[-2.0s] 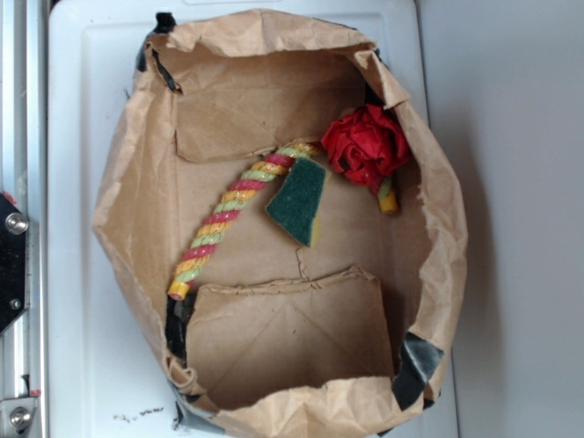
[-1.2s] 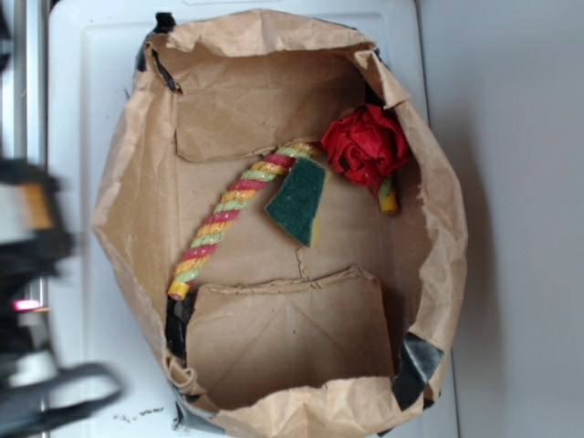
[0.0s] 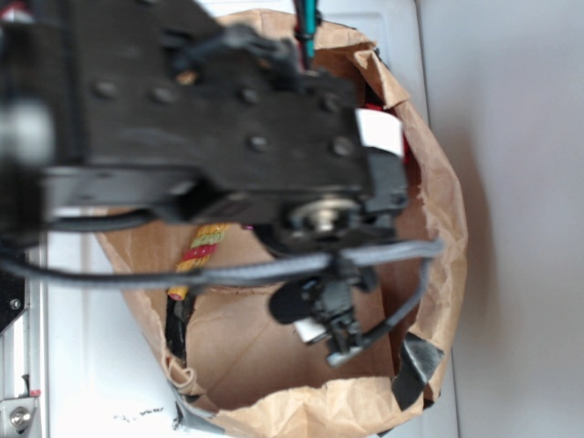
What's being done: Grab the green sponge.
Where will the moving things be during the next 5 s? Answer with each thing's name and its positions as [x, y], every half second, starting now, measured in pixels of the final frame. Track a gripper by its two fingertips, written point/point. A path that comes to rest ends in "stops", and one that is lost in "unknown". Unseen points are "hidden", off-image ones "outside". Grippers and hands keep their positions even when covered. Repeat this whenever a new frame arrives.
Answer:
black robot gripper: [258, 224]/[292, 308] [273, 203]/[306, 277] [287, 173]/[321, 238] [306, 174]/[343, 224] [304, 171]/[334, 209] [302, 176]/[317, 194] [313, 183]/[321, 195] [295, 154]/[309, 184] [276, 125]/[297, 173] [263, 135]/[287, 193] [253, 171]/[277, 233]

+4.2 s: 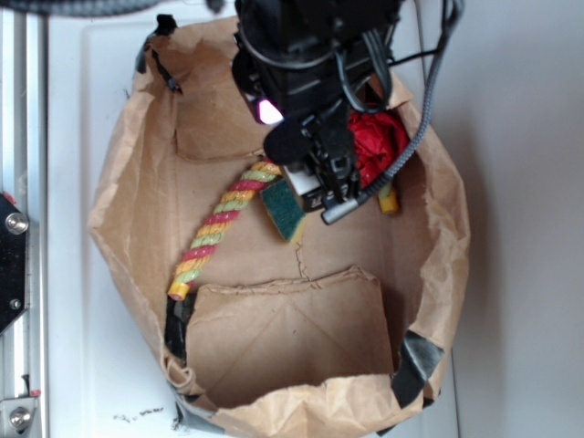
green and yellow sponge: [293, 197] hidden hidden hidden hidden hidden [310, 193] [314, 193] [317, 193] stops
black robot gripper: [269, 113]/[292, 169] [259, 149]/[283, 209] [249, 185]/[274, 249] [239, 221]/[265, 289] [244, 226]/[269, 292] [258, 213]/[283, 278] [280, 180]/[309, 244] [287, 178]/[316, 237] [292, 177]/[321, 234] [294, 181]/[323, 229] [297, 185]/[322, 223]

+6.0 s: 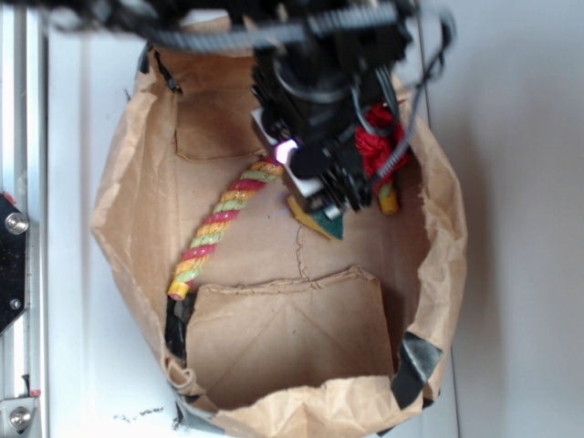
red crumpled paper: [368, 149] [368, 149] [368, 149] [368, 149] [368, 149] [368, 149] [370, 149] [371, 149] [373, 149] [378, 152] [381, 154]
black robot gripper: [286, 151]/[297, 173] [274, 140]/[282, 156] [275, 135]/[292, 165] [285, 134]/[319, 188] [298, 157]/[334, 214] [290, 165]/[327, 217] [286, 168]/[326, 217] [289, 168]/[330, 217] [292, 169]/[334, 216] [302, 178]/[347, 220] [310, 186]/[356, 222]

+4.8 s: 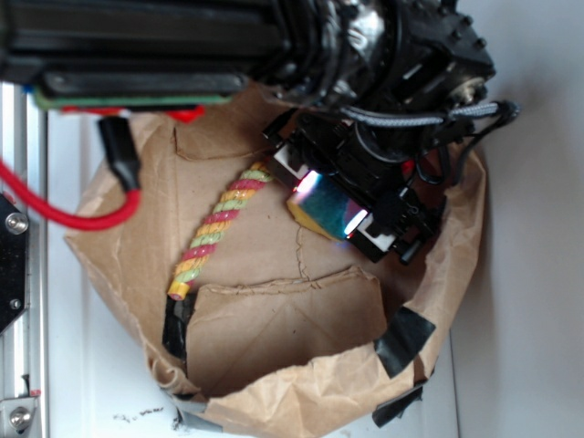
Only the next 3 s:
green and yellow sponge: [325, 204] [330, 208] [331, 210] [314, 234] [296, 272] [228, 245] [169, 187]
red crumpled paper: [381, 154] hidden hidden hidden hidden [347, 200] [347, 200]
black robot gripper: [308, 183]/[355, 223] [314, 190]/[357, 221] [315, 193]/[354, 220] [301, 212]/[334, 248] [285, 244]/[310, 293] [219, 212]/[227, 265] [166, 157]/[169, 214]

